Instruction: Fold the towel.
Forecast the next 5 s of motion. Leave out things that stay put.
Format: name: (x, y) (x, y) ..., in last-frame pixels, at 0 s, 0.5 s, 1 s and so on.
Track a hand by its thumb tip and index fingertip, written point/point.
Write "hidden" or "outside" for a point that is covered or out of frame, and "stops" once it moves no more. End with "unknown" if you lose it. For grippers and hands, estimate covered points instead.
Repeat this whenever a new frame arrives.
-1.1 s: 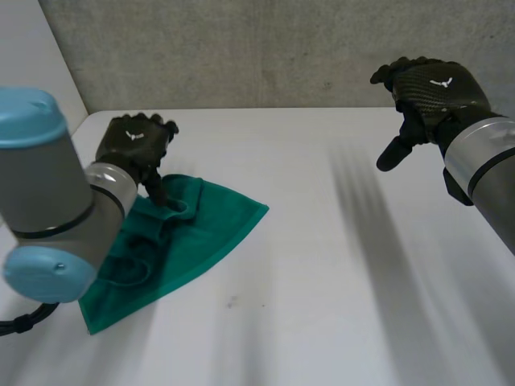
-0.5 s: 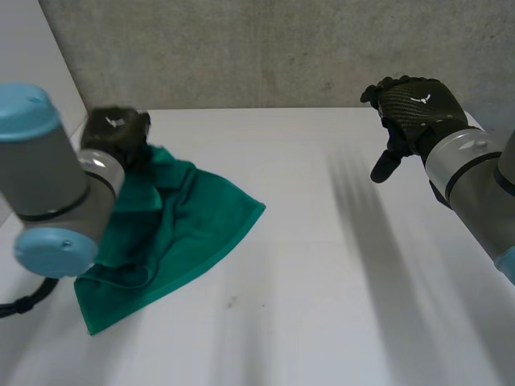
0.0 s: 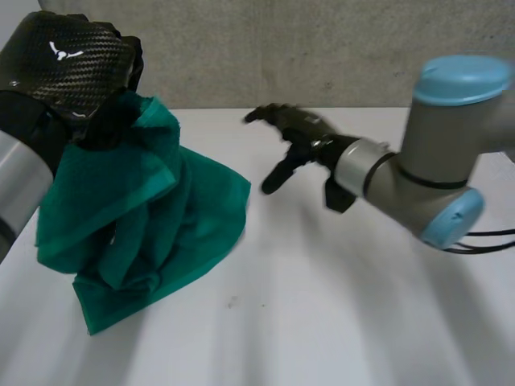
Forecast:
green towel: (137, 213) (170, 222) (234, 194) (224, 79) (235, 131) (246, 184) (251, 204) (251, 203) (251, 204) (251, 205) (254, 207)
left robot hand: (129, 113)/(135, 96) (129, 159)/(133, 143) (130, 211)/(138, 191) outside outside (131, 264)/(135, 237) (133, 259)/(136, 234) (137, 252)/(138, 229) (129, 252)/(134, 223) (114, 257)/(126, 217) (131, 268)/(141, 232)
right robot hand: (265, 190)/(245, 121) (265, 170)/(256, 153) (370, 193)/(352, 170) outside outside (384, 240)/(373, 214) (384, 241)/(374, 215) (384, 243)/(374, 218) (390, 243)/(378, 216) (400, 240)/(383, 210) (395, 255)/(379, 227)

